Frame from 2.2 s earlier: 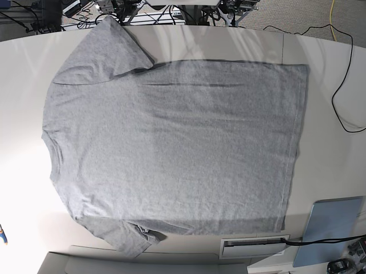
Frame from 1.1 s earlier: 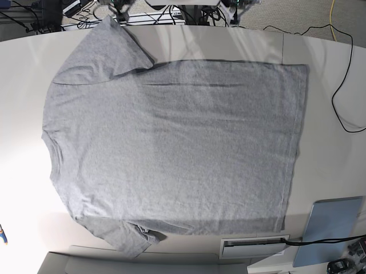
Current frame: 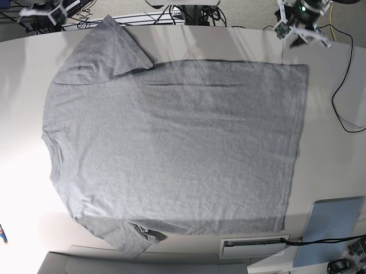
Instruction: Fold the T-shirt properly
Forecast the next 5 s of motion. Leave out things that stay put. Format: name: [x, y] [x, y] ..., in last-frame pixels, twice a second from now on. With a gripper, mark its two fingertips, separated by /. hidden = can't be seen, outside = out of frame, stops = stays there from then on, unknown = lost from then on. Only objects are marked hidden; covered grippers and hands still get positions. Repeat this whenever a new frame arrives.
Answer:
grey T-shirt: [169, 144] [169, 144] [169, 144] [169, 144] [169, 144] [169, 144] [169, 144] [168, 144] [168, 140] [169, 125] [173, 119]
robot's left gripper: [292, 48]/[282, 39] [286, 79]/[276, 67] [300, 73]/[293, 61] [300, 90]/[294, 78] [294, 79]/[294, 77] [294, 79]/[294, 78] [295, 80]/[294, 78] [295, 80]/[294, 79] [299, 86]/[298, 85] [299, 54]/[298, 53] [311, 54]/[310, 52]
robot's right gripper: [58, 9]/[58, 9] [50, 32]/[37, 40] [47, 36]/[34, 44] [42, 38]/[30, 47] [47, 48]/[39, 60] [74, 47]/[68, 59] [82, 61]/[76, 73] [86, 63]/[83, 70] [80, 58]/[79, 59] [72, 40]/[71, 42] [68, 47]/[68, 48]

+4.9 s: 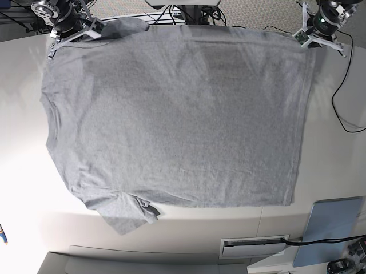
grey T-shirt: [173, 116] [172, 129] [172, 143] [172, 145] [171, 146] [171, 146] [171, 147] [171, 147] [171, 129] [167, 101] [168, 95]
robot's left gripper: [310, 49]/[308, 47] [309, 80]/[308, 79] [304, 105]/[302, 104] [306, 122]/[305, 121] [305, 132]/[304, 131] [302, 133]/[300, 132] [295, 128]/[291, 126] [284, 116]/[284, 116] [286, 88]/[285, 88] [282, 52]/[281, 52] [280, 45]/[280, 45]
robot's right gripper: [74, 38]/[73, 39] [65, 85]/[64, 86] [61, 105]/[60, 106] [63, 109]/[62, 110] [64, 113]/[63, 114] [66, 111]/[61, 116] [71, 103]/[63, 109] [67, 97]/[66, 97] [64, 79]/[64, 79] [51, 48]/[51, 48] [51, 48]/[50, 48]

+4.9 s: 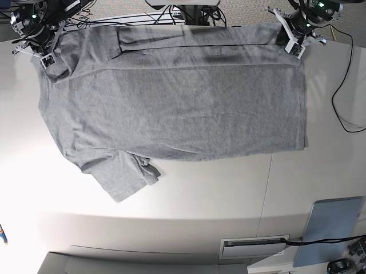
grey T-shirt: [168, 95] [168, 95] [168, 95] [168, 95] [168, 95] [168, 95] [168, 95] [169, 95] [170, 95] [172, 95] [174, 83]
robot's left gripper: [281, 43]/[280, 43] [292, 70]/[281, 65] [317, 123]/[301, 120] [318, 145]/[305, 146] [310, 148]/[297, 150] [295, 145]/[291, 145] [291, 144]/[290, 143] [291, 143]/[290, 143] [291, 145]/[290, 145] [291, 152]/[290, 152] [306, 129]/[305, 129]
robot's right gripper: [51, 47]/[50, 47] [38, 71]/[33, 73] [46, 98]/[33, 101] [69, 105]/[56, 109] [71, 111]/[58, 116] [67, 124]/[54, 128] [84, 160]/[73, 162] [99, 169]/[89, 170] [95, 168]/[94, 168] [78, 170]/[77, 170] [66, 137]/[65, 138]

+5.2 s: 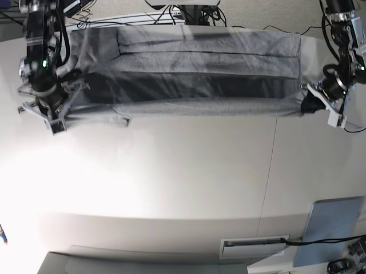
grey T-shirt: [174, 74] [170, 68] [170, 68] [169, 67] [169, 67] [169, 67] [185, 70] [166, 70] [155, 70] [152, 70] [152, 70]
robot's left gripper: [307, 114]/[306, 113] [301, 88]/[300, 87] [299, 89]/[297, 88] [311, 86]/[296, 82] [306, 79]/[293, 78] [292, 72]/[291, 72] [317, 93]/[315, 93] [248, 84]/[246, 83] [194, 80]/[192, 79] [188, 91]/[180, 88] [193, 91]/[181, 84]
robot's right gripper: [62, 115]/[61, 115] [59, 74]/[57, 74] [56, 68]/[55, 68] [58, 70]/[51, 72] [58, 75]/[51, 78] [59, 79]/[52, 81] [61, 84]/[54, 87] [61, 84]/[54, 87] [61, 84]/[54, 87] [61, 84]/[54, 87] [59, 88]/[51, 91]

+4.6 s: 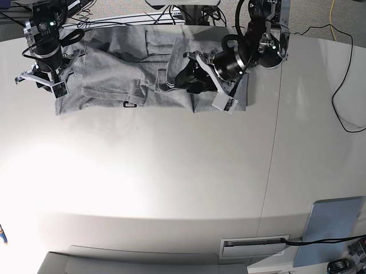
robot's left gripper: [190, 93]/[179, 88] [197, 92]/[185, 85] [201, 90]/[200, 90] [201, 89]/[200, 89] [205, 86]/[204, 85] [189, 89]/[188, 88] [186, 104]/[185, 104] [173, 119]/[172, 118] [221, 123]/[221, 123] [272, 94]/[271, 93] [266, 78]/[265, 77]
robot's right gripper: [61, 84]/[54, 87] [58, 88]/[51, 91] [58, 88]/[51, 91] [58, 88]/[51, 91] [59, 88]/[51, 91] [59, 89]/[51, 91] [58, 87]/[51, 90] [58, 87]/[51, 90] [63, 85]/[55, 87] [41, 69]/[35, 70] [56, 58]/[40, 60]

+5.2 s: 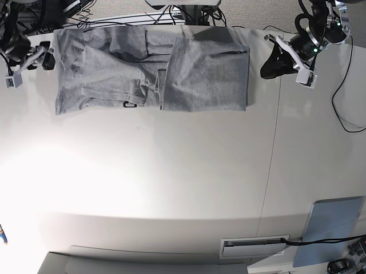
grey T-shirt: [152, 70] [152, 70] [152, 70] [151, 71] [149, 72] [132, 75] [142, 78] [164, 81] [178, 84] [187, 86] [192, 87]
robot's left gripper: [266, 78]/[265, 77] [265, 78]/[265, 77] [265, 78]/[265, 77] [265, 78]/[265, 77] [267, 75]/[266, 75] stops
robot's right gripper: [55, 63]/[40, 63] [80, 66]/[67, 65] [93, 67]/[80, 66] [96, 66]/[86, 65] [89, 68]/[87, 68] [65, 79]/[63, 80] [84, 86]/[81, 87] [148, 80]/[145, 81] [202, 83]/[199, 85] [240, 82]/[227, 93] [209, 99]/[202, 103]

